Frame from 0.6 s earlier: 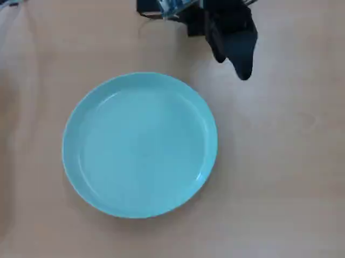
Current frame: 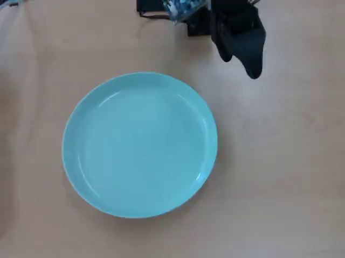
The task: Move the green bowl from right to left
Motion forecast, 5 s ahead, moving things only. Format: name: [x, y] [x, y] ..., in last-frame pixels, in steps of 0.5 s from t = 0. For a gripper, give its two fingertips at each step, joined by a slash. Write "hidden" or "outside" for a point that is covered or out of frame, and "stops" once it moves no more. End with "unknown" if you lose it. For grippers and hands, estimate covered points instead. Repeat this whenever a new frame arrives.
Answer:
black robot gripper: [255, 78]/[226, 61] [216, 79]/[210, 61] [177, 79]/[194, 60] [156, 77]/[181, 57] [146, 73]/[171, 51] [147, 82]/[163, 61] [151, 91]/[162, 68] [155, 99]/[162, 73] [156, 98]/[161, 74] [157, 95]/[161, 74] [161, 87]/[164, 77]

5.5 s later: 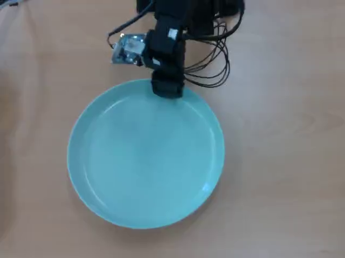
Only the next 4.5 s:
turquoise green shallow bowl: [146, 154] [204, 164] [274, 159] [309, 150] [323, 143] [337, 136] [342, 133] stops
black robot gripper: [169, 91]/[171, 81] [212, 96]/[211, 86] [263, 89]/[259, 81] [291, 81]/[287, 73] [304, 76]/[299, 67] [317, 70]/[311, 61] [316, 70]/[305, 59] [304, 74]/[288, 59] [293, 78]/[270, 60] [252, 91]/[235, 70]

